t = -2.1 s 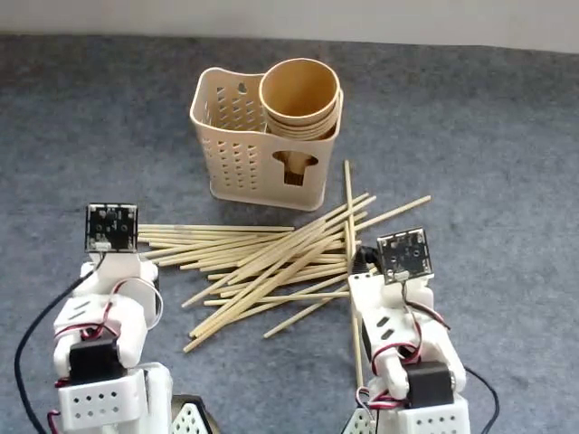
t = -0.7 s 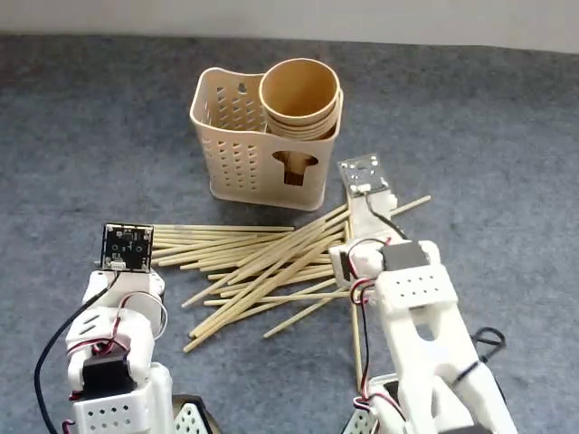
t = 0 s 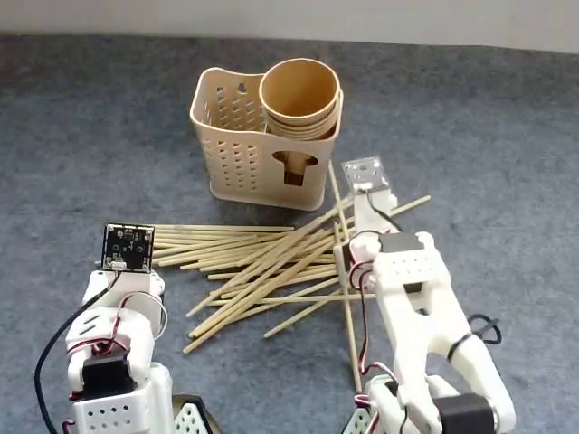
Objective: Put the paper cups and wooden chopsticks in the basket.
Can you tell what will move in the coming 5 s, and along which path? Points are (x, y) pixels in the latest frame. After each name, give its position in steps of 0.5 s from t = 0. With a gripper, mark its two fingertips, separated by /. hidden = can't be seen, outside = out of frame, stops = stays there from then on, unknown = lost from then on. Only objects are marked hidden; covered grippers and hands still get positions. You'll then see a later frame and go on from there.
wooden chopstick: (346, 235) (380, 244) (432, 280) (420, 297) (420, 297) (420, 297) (421, 297) (423, 297) (430, 293) (435, 293) (437, 286)
left gripper: (124, 276)/(138, 277) (125, 276)/(139, 277) (125, 276)/(139, 277) (125, 276)/(139, 277) (125, 276)/(139, 277) (125, 276)/(139, 277) (125, 276)/(139, 277) (125, 276)/(139, 277) (126, 276)/(141, 277) (137, 277)/(151, 278) (134, 283)/(148, 284)
right gripper: (347, 250)/(356, 249) (380, 259)/(388, 259) (431, 288)/(439, 289) (432, 273)/(449, 277) (408, 237)/(428, 236) (405, 237)/(425, 237) (411, 237)/(425, 237) (416, 238)/(424, 238) (424, 233)/(431, 233) (429, 241)/(439, 241) (437, 239)/(449, 241)

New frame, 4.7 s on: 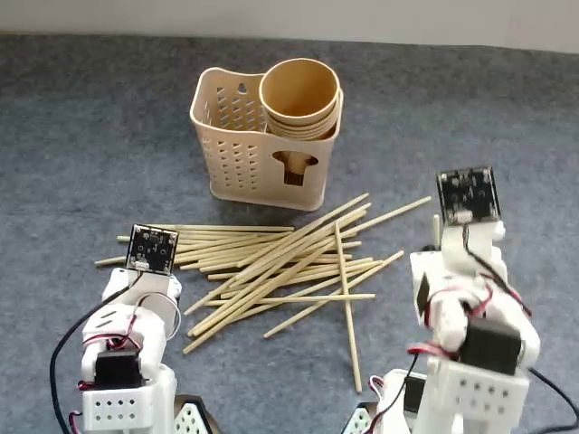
wooden chopstick: (436, 294) (438, 282) (440, 269) (426, 254) (408, 214) (336, 130) (263, 60) (245, 60) (250, 110) (249, 147) (248, 154)
left gripper: (143, 277)/(157, 278) (127, 287)/(142, 287) (112, 296)/(126, 296) (121, 297)/(135, 297) stops
right gripper: (431, 247)/(441, 247) (442, 234)/(454, 237) (453, 221)/(467, 226) (439, 213)/(454, 218) (424, 189)/(446, 193) (343, 99)/(365, 101) (253, 18)/(269, 18) (228, 12)/(243, 10) (232, 23)/(253, 12) (265, 67)/(289, 52) (316, 135)/(339, 121)

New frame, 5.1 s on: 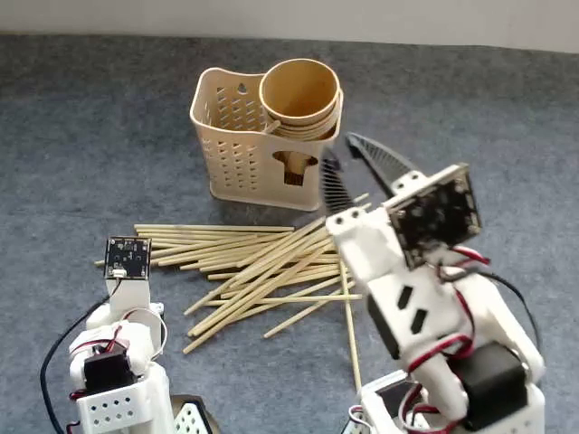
wooden chopstick: (347, 307) (347, 307) (347, 307) (347, 307) (347, 307) (347, 307) (347, 307) (353, 308) (378, 300) (403, 291) (393, 243)
right gripper: (327, 149)/(349, 136) (394, 192)/(419, 185) (384, 219)/(408, 213) (373, 246)/(396, 241) (324, 242)/(346, 235) (323, 255)/(344, 248) (330, 264)/(350, 258) (342, 267)/(350, 265) (375, 251)/(383, 251) (407, 235)/(416, 236) (399, 189)/(410, 190)

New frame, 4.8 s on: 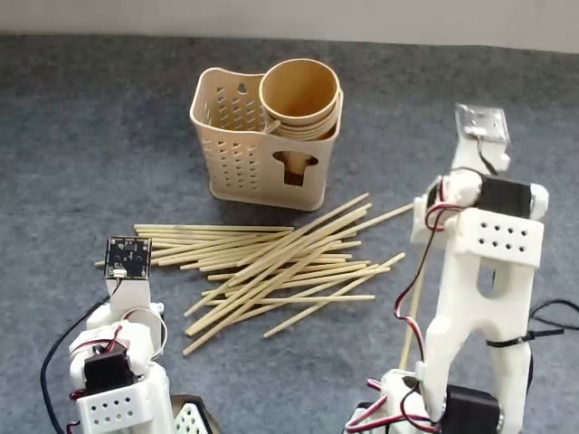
wooden chopstick: (418, 286) (356, 179) (289, 85) (243, 51) (240, 96) (242, 152) stops
right gripper: (427, 226)/(436, 228) (357, 134)/(370, 134) (289, 48)/(305, 47) (246, 12)/(261, 11) (239, 43)/(258, 37) (246, 76)/(275, 65) (279, 122)/(310, 111) (321, 171)/(352, 163) (335, 218)/(364, 209) (359, 237)/(386, 232) (374, 256)/(401, 254)

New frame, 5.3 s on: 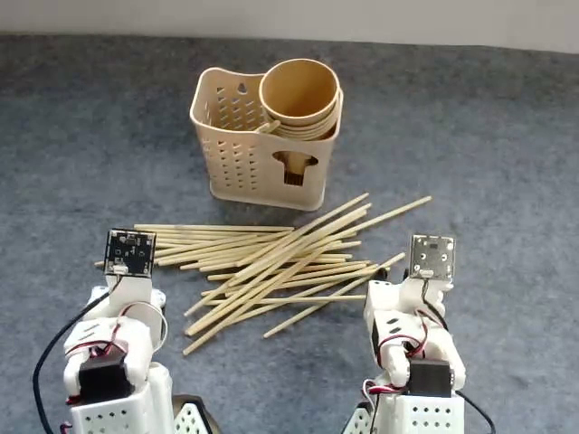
wooden chopstick: (266, 278) (266, 278) (266, 278) (266, 278) (266, 278) (266, 278) (256, 275) (232, 241) (211, 164) (191, 88) (201, 97)
wooden chopstick: (260, 295) (260, 295) (260, 295) (260, 295) (260, 295) (259, 293) (249, 287) (250, 291) (284, 309) (317, 326) (324, 330)
left gripper: (125, 280)/(139, 281) (132, 241)/(143, 242) (185, 242)/(197, 250) (227, 246)/(241, 256) (269, 250)/(284, 262) (291, 252)/(301, 262) (289, 247)/(295, 252) (266, 204)/(273, 208) (227, 123)/(239, 126) (188, 42)/(204, 44) (182, 38)/(201, 40)
right gripper: (382, 269)/(407, 269) (387, 268)/(413, 269) (387, 268)/(413, 269) (394, 268)/(419, 271) (402, 269)/(426, 272) stops

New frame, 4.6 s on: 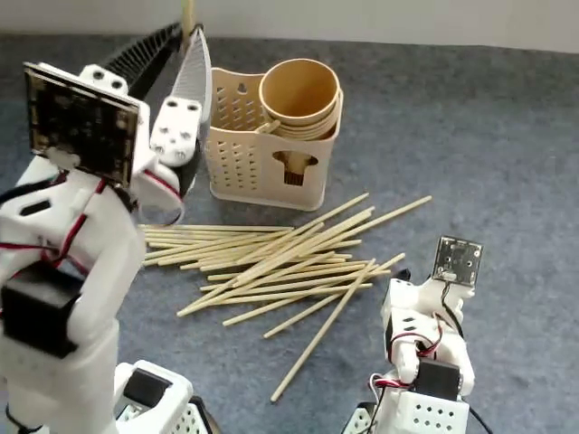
wooden chopstick: (186, 72) (204, 103) (223, 133) (237, 157) stops
left gripper: (180, 26)/(197, 27) (182, 41)/(202, 43) (185, 55)/(207, 59) (192, 80)/(216, 86) (219, 147)/(240, 157) (246, 213)/(264, 228) (227, 230)/(247, 241) (216, 231)/(236, 242) (211, 230)/(231, 241) (209, 229)/(229, 240) (202, 226)/(222, 236)
right gripper: (404, 269)/(429, 273) (404, 269)/(429, 273) (404, 269)/(429, 273) (404, 269)/(429, 273) (404, 269)/(429, 273) (404, 269)/(429, 273) (397, 271)/(422, 274) (368, 272)/(393, 272) (357, 271)/(381, 272) (356, 274)/(376, 276) (357, 268)/(373, 270)

